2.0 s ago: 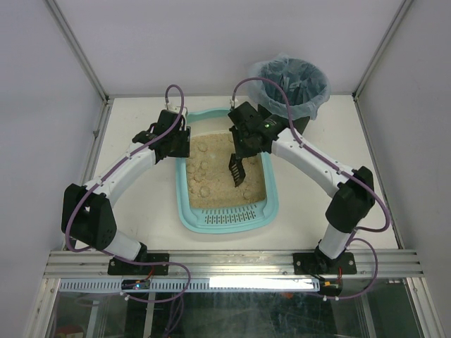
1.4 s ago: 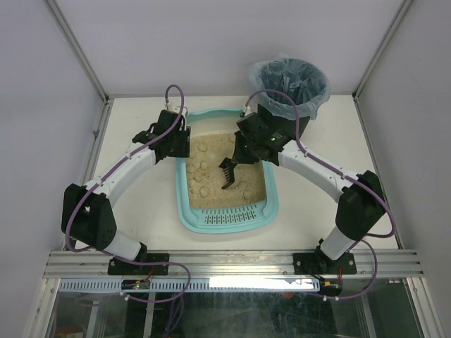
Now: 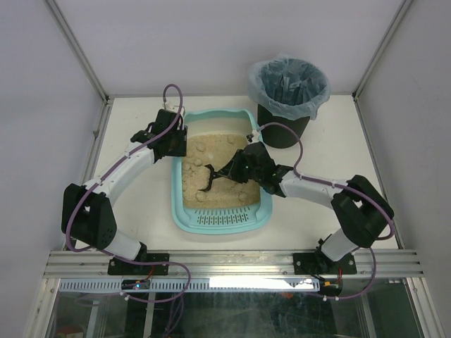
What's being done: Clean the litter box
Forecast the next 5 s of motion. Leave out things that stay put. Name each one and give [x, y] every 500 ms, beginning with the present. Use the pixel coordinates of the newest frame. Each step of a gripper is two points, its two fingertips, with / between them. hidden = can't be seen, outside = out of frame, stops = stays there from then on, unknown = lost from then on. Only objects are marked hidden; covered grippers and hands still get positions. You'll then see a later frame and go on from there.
black slotted litter scoop: [216, 175] [225, 173] [239, 168] [241, 166] [241, 164] [242, 162] stops
robot's right gripper: [219, 172]/[220, 173] [233, 170]/[235, 170] [252, 166]/[253, 167] [254, 166]/[254, 167] [253, 163]/[253, 165] [255, 161]/[255, 162] stops

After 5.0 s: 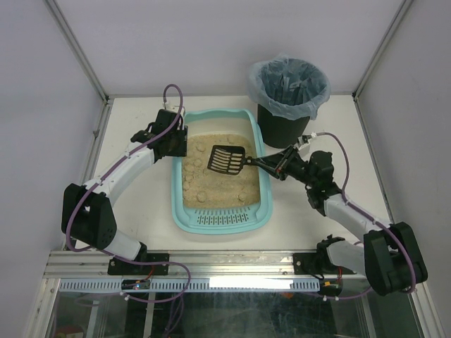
black slotted litter scoop: [245, 161] [238, 156] [232, 156] [221, 158] [212, 162] [223, 162] [235, 163] [238, 161] [240, 157] [243, 157] [247, 159]
beige litter clump: [206, 171] [206, 171] [206, 171] [203, 171] [197, 171] [205, 168] [214, 166] [214, 162] [216, 157] [218, 157] [220, 161]
beige litter clump: [198, 163] [198, 163] [198, 163] [197, 162] [197, 162] [208, 159] [219, 157] [221, 155] [225, 154] stops
beige litter clump: [196, 175] [196, 175] [196, 175] [196, 174] [197, 173] [208, 170] [219, 167] [222, 165] [224, 161] [224, 161] [226, 164]
robot's right gripper: [256, 160]/[256, 161] [248, 153]/[249, 154] [238, 151]/[240, 151] [224, 153]/[226, 154] [214, 161]/[216, 162] [223, 165]/[225, 166] [245, 163]/[246, 164] [249, 165]/[250, 166] [252, 160]/[252, 161] [256, 159]/[257, 160] [256, 162]/[257, 163]

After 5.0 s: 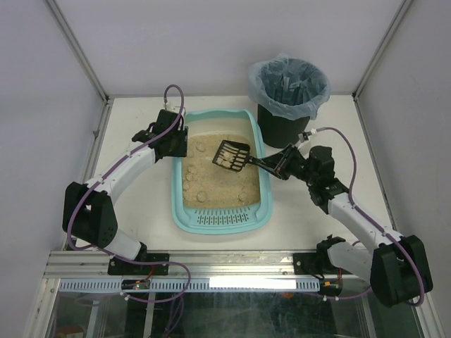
black slotted litter scoop: [247, 159] [241, 162] [239, 163] [241, 163] [242, 162] [244, 144] [282, 93] [306, 80] [317, 69] [310, 64] [304, 63]
beige litter clump: [221, 161] [214, 164] [211, 166] [215, 164] [218, 165] [219, 148] [259, 93] [287, 84] [282, 95] hidden hidden
beige litter clump: [228, 156] [226, 156] [221, 161] [226, 161] [228, 155] [228, 136] [270, 83] [296, 73] [309, 73] hidden hidden
beige litter clump: [226, 164] [220, 167] [217, 169] [221, 168] [224, 162] [223, 143] [264, 88] [292, 81] [295, 85] hidden hidden
robot's right gripper: [256, 162]/[257, 163] [254, 163]/[255, 164] [252, 165]/[253, 166] [254, 165]/[255, 166] [253, 164]/[254, 165] [256, 148]/[257, 149] [294, 99]/[295, 101] [315, 89]/[317, 90] [325, 76]/[327, 75] [315, 73]/[318, 72] [311, 74]/[315, 74]

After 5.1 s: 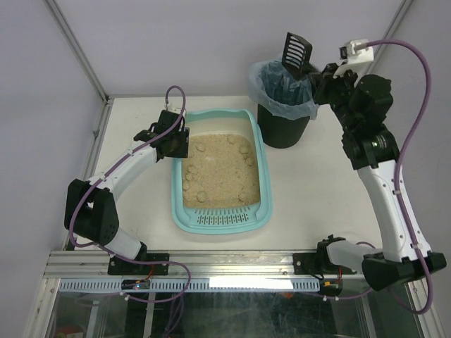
black slotted litter scoop: [303, 63] [246, 116] [232, 153] [222, 162] [210, 169] [209, 170] [218, 166] [228, 159] [220, 160] [210, 169] [213, 174]
beige litter clump: [192, 169] [192, 169] [192, 169] [192, 169] [190, 168] [188, 168] [196, 166] [209, 163] [203, 165] [191, 171] [194, 173]
robot's right gripper: [311, 74]/[314, 73] [256, 118]/[258, 118] [237, 152]/[239, 152] [227, 160]/[229, 160] [217, 167]/[219, 167] [215, 170]/[216, 170] [226, 168]/[228, 169] [236, 160]/[238, 161] [229, 161]/[231, 161] [213, 171]/[215, 172] [217, 178]/[219, 179]

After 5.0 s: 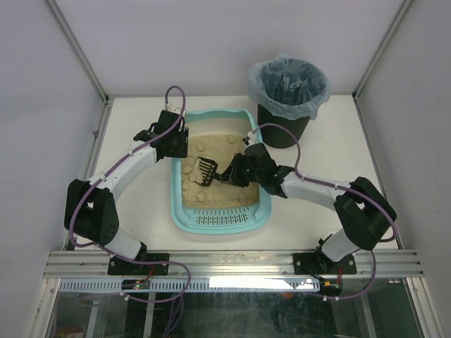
black slotted litter scoop: [213, 174] [227, 163] [236, 159] [236, 158] [233, 156] [236, 156] [237, 156] [242, 140] [254, 114] [295, 77] [297, 70]
beige litter clump: [194, 173] [205, 160] [216, 155] [220, 156] [219, 153] [220, 152] [220, 150] [223, 132] [231, 110] [277, 72] [292, 75]
robot's right gripper: [219, 178]/[220, 179] [233, 169]/[235, 170] [245, 166]/[246, 167] [246, 166]/[247, 168] [247, 164]/[247, 165] [248, 163]/[248, 164] [247, 161]/[247, 163] [246, 157]/[247, 158] [264, 122]/[265, 123] [301, 87]/[303, 88] [302, 85]/[305, 85]

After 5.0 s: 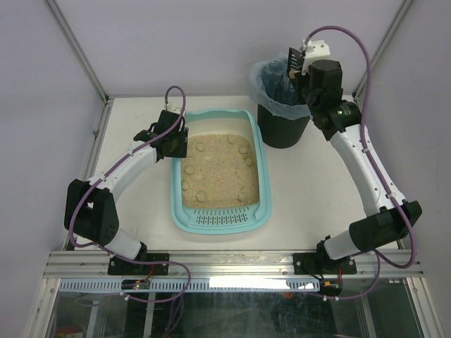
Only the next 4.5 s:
black slotted litter scoop: [297, 70] [299, 69] [308, 62] [274, 93] [237, 142] [222, 156] [211, 164] [204, 171] [211, 159] [217, 150]
beige litter clump: [189, 170] [189, 170] [189, 170] [189, 170] [189, 170] [189, 170] [190, 169] [192, 167] [203, 156] [208, 147]
robot's right gripper: [303, 85]/[305, 85] [306, 91]/[309, 89] [312, 84]/[315, 84] [275, 108]/[278, 108] [245, 149]/[247, 148] [229, 162]/[231, 162] [214, 168]/[216, 167] [210, 191]/[212, 191] [213, 177]/[215, 178] [217, 171]/[219, 171]

